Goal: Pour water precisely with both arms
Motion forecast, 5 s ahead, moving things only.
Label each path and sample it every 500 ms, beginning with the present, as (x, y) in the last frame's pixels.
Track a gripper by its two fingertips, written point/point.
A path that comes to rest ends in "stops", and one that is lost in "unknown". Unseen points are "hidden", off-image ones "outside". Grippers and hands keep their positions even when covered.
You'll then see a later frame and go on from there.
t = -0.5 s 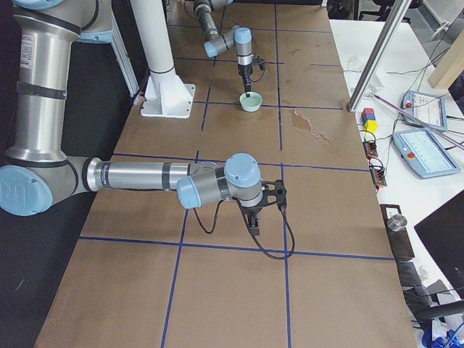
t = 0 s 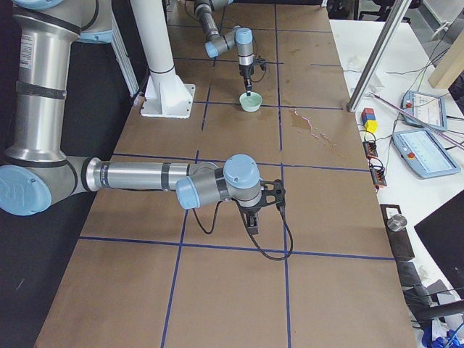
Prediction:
pale green bowl: (251, 102) (253, 95) (255, 88) (256, 76) (257, 62) (255, 50) (253, 42) stops
robot's left gripper: (250, 95)/(250, 97) (253, 93)/(253, 94) (255, 83)/(255, 84) (257, 72)/(257, 72) (259, 58)/(259, 58) (258, 44)/(258, 44) (256, 37)/(256, 37) (256, 36)/(256, 36) (256, 36)/(256, 36) (255, 36)/(255, 36) (257, 32)/(255, 36)

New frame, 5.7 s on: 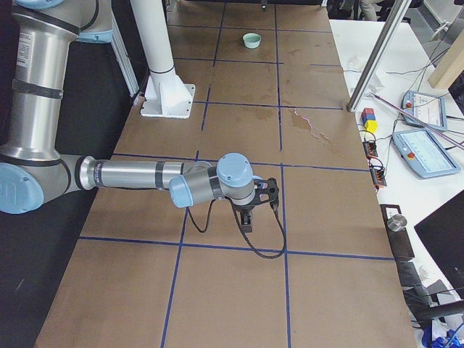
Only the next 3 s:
robot's left gripper: (268, 6)/(267, 12) outside outside stops
robot's right gripper: (247, 202)/(249, 227) (246, 207)/(248, 231) (242, 206)/(245, 229) (239, 211)/(242, 235) (235, 215)/(237, 240) stops

